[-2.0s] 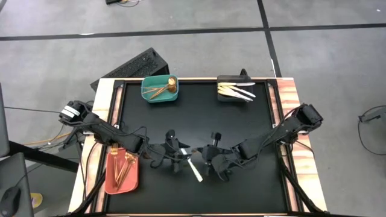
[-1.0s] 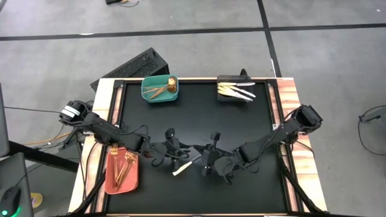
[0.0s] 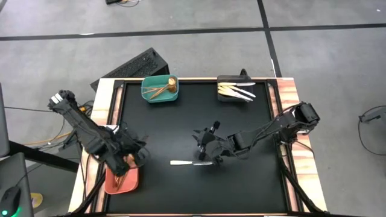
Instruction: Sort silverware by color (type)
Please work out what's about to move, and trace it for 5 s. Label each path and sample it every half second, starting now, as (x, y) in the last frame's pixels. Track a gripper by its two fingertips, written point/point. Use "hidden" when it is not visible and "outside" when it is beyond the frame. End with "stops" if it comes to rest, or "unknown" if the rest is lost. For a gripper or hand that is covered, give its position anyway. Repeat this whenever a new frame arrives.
gold fork: (124, 169) (124, 169) (124, 169) (128, 168) (144, 164) (157, 161) (158, 161) (152, 157) (137, 158) (125, 159) hidden
left gripper: (144, 150)/(148, 137) (133, 153)/(143, 142) (128, 160)/(135, 153) (128, 165)/(132, 162) (144, 162)/(147, 159) (158, 160)/(159, 157) (160, 160)/(158, 157) (154, 156)/(152, 153) (140, 156)/(138, 153) (129, 156)/(126, 154) (130, 162)/(124, 157)
right gripper: (194, 130)/(192, 135) (193, 132)/(191, 137) (193, 132)/(191, 137) (193, 133)/(191, 138) (193, 137)/(192, 141) (193, 140)/(192, 144) stops

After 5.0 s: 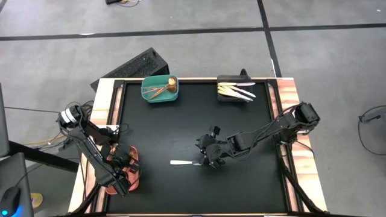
cream-handled knife: (191, 163) (191, 163) (191, 163) (191, 162) (191, 160) (210, 130) (228, 100) (236, 88) stops
left gripper: (130, 162)/(124, 157) (136, 159)/(128, 152) (154, 155)/(147, 147) (165, 144)/(159, 137) (166, 144)/(160, 137) (171, 141)/(165, 133) (175, 137)/(169, 130) (177, 131)/(171, 124) (181, 128)/(175, 121) (188, 131)/(185, 123) (188, 135)/(186, 129)
right gripper: (196, 139)/(195, 144) (194, 157)/(194, 164) (189, 159)/(189, 166) (189, 161)/(189, 164) (190, 159)/(190, 162) (208, 129)/(208, 132) (226, 99)/(226, 102) (233, 86)/(233, 91) (227, 92)/(226, 99) (217, 114)/(217, 121) (219, 134)/(220, 138)

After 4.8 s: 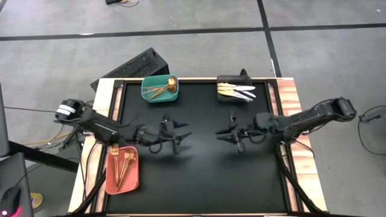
left gripper: (192, 133)/(189, 124) (182, 137)/(182, 136) (170, 127)/(169, 125) (162, 125)/(162, 124) (151, 122)/(151, 121) (149, 122)/(148, 121) (146, 123)/(145, 122) (146, 124)/(145, 123) stops
right gripper: (215, 133)/(217, 138) (225, 136)/(226, 137) (234, 130)/(234, 131) (235, 122)/(235, 124) (242, 122)/(242, 123) (243, 120)/(243, 121) (245, 121)/(245, 123) (244, 123)/(244, 124) (244, 124)/(244, 125) (243, 126)/(243, 127) (241, 127)/(241, 128)

